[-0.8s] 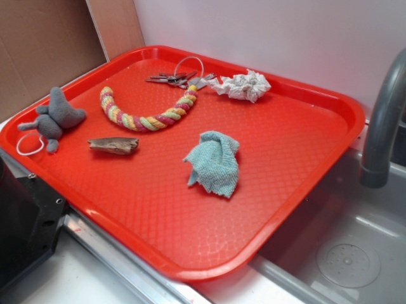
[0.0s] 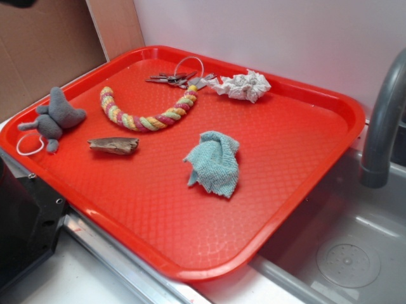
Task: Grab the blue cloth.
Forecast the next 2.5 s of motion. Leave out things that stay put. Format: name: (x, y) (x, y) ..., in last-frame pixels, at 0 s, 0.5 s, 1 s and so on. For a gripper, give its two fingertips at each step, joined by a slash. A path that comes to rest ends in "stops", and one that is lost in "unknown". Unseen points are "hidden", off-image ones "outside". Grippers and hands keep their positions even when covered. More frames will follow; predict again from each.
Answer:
black robot gripper: (0, 0)/(13, 8) (34, 13)/(63, 21) (97, 43)/(137, 50) (154, 89)/(193, 97) (184, 128)/(215, 138) (208, 160)/(232, 172)

